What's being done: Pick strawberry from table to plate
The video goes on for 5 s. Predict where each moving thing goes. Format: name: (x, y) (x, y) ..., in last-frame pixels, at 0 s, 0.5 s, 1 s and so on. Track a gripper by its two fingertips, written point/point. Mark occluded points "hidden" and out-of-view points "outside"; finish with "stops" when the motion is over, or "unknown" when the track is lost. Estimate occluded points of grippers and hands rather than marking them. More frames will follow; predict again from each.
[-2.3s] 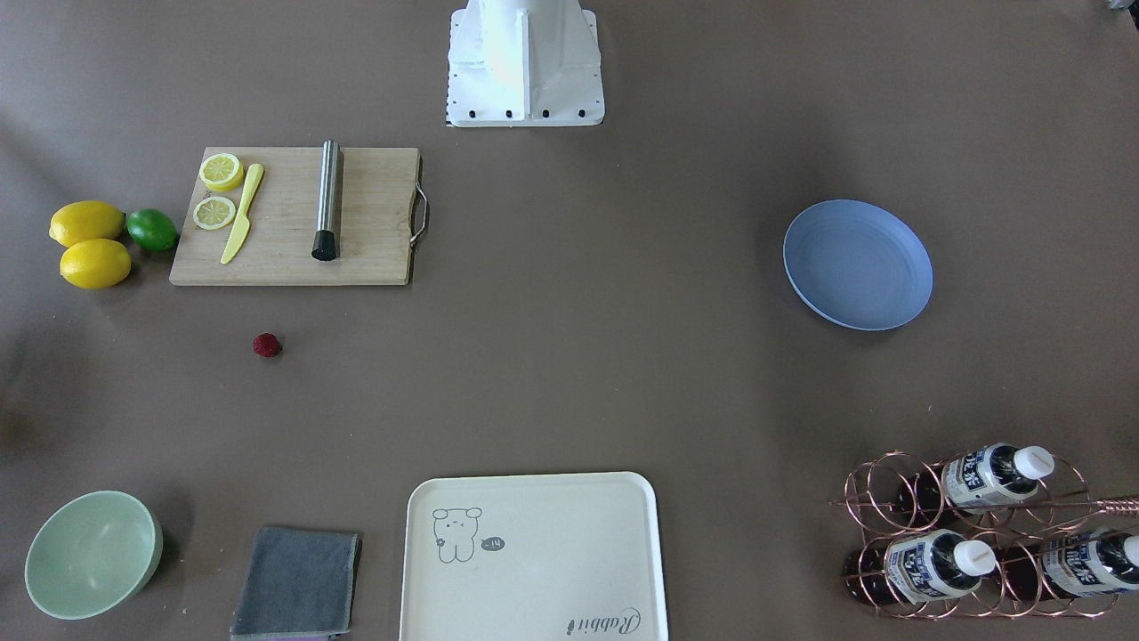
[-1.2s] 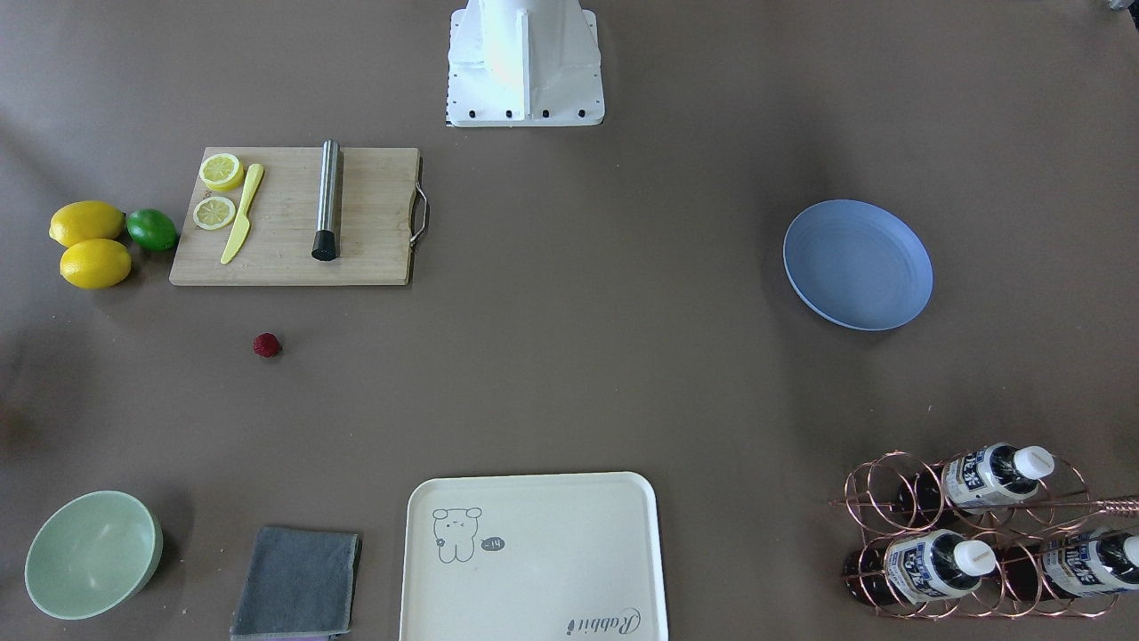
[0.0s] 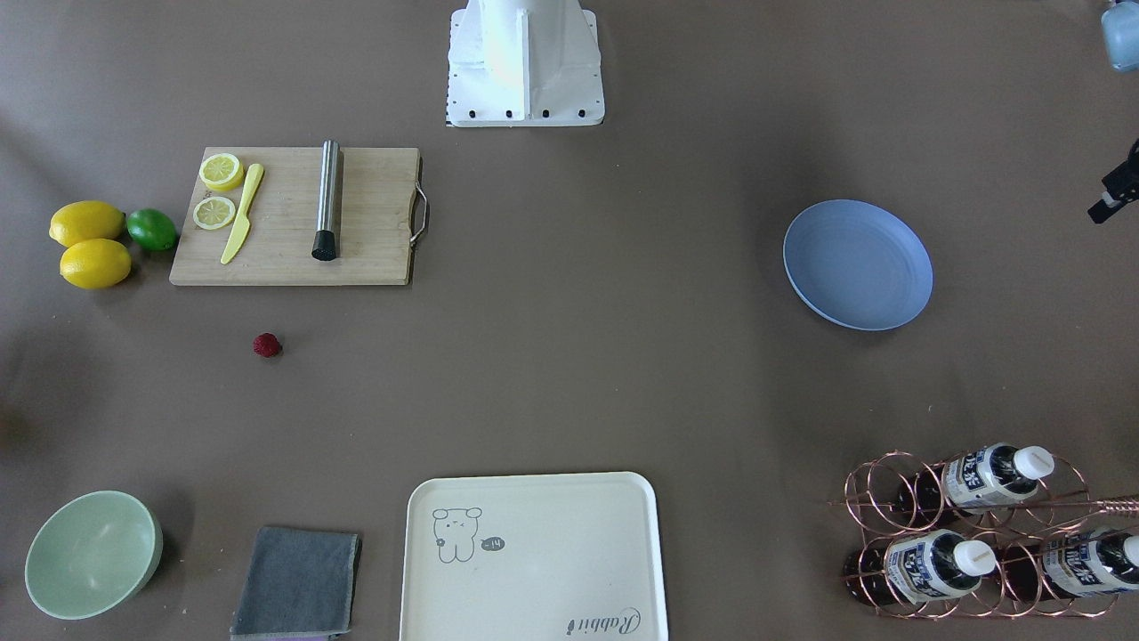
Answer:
blue plate: (858, 265) (858, 265) (858, 265) (858, 265) (858, 265) (858, 265) (852, 268) (824, 282) (796, 296) (705, 290) (608, 281)
robot's left gripper: outside/(1096, 219) (1056, 246)/(1002, 244) (983, 271)/(933, 269) (957, 293)/(911, 291) (942, 296)/(915, 296) (936, 293)/(916, 293) (932, 291)/(920, 290) (916, 285)/(914, 285) (873, 290)/(871, 290) (756, 289)/(753, 289) (665, 274)/(663, 274)
robot's right gripper: outside outside outside outside outside outside outside outside (35, 331)/outside (180, 322)/(110, 327) (284, 311)/(219, 316)

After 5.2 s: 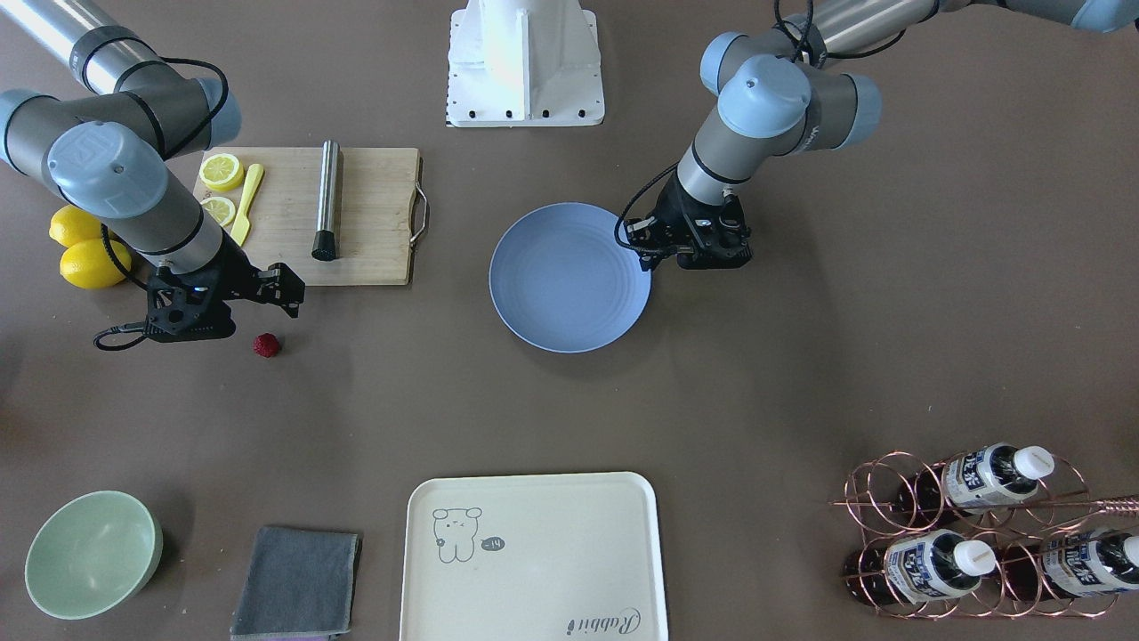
blue plate: (569, 278) (551, 269) stops
red strawberry: (267, 345) (267, 345) (277, 344) (290, 342) (336, 324) (451, 279) (513, 270) (553, 264) stops
robot's left gripper: (647, 268)/(645, 268) (625, 258)/(623, 258) (628, 256)/(610, 256) (651, 251)/(597, 252) (713, 270)/(657, 269) (859, 298)/(799, 293) (902, 306)/(840, 300) (905, 305)/(843, 299) (909, 304)/(847, 298) (983, 308)/(917, 303) outside/(1080, 276)
robot's right gripper: (294, 314)/(232, 319) (299, 342)/(240, 346) (282, 351)/(243, 354) (274, 354)/(251, 356) (347, 332)/(323, 334) (500, 265)/(478, 265) (562, 254)/(542, 254) (563, 271)/(543, 272) (566, 271)/(509, 271) (383, 270)/(308, 271) (97, 310)/(7, 321)

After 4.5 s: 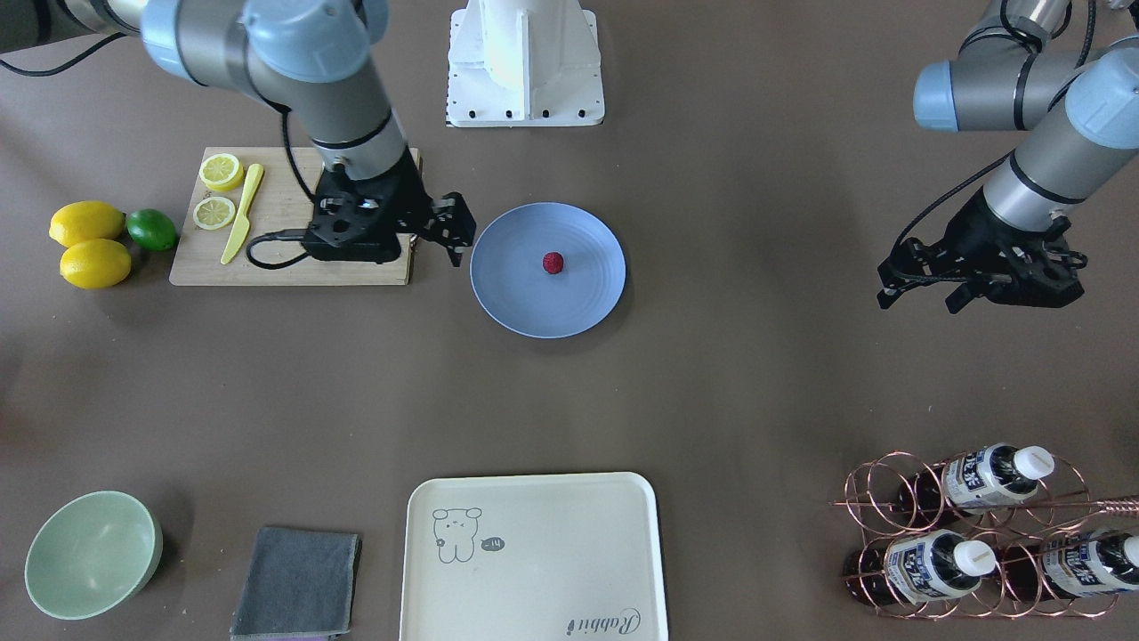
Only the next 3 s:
robot's left gripper: (976, 309)/(910, 303) outside/(1071, 278) outside outside stops
robot's right gripper: (396, 268)/(322, 268) (113, 308)/(24, 319) outside outside stops

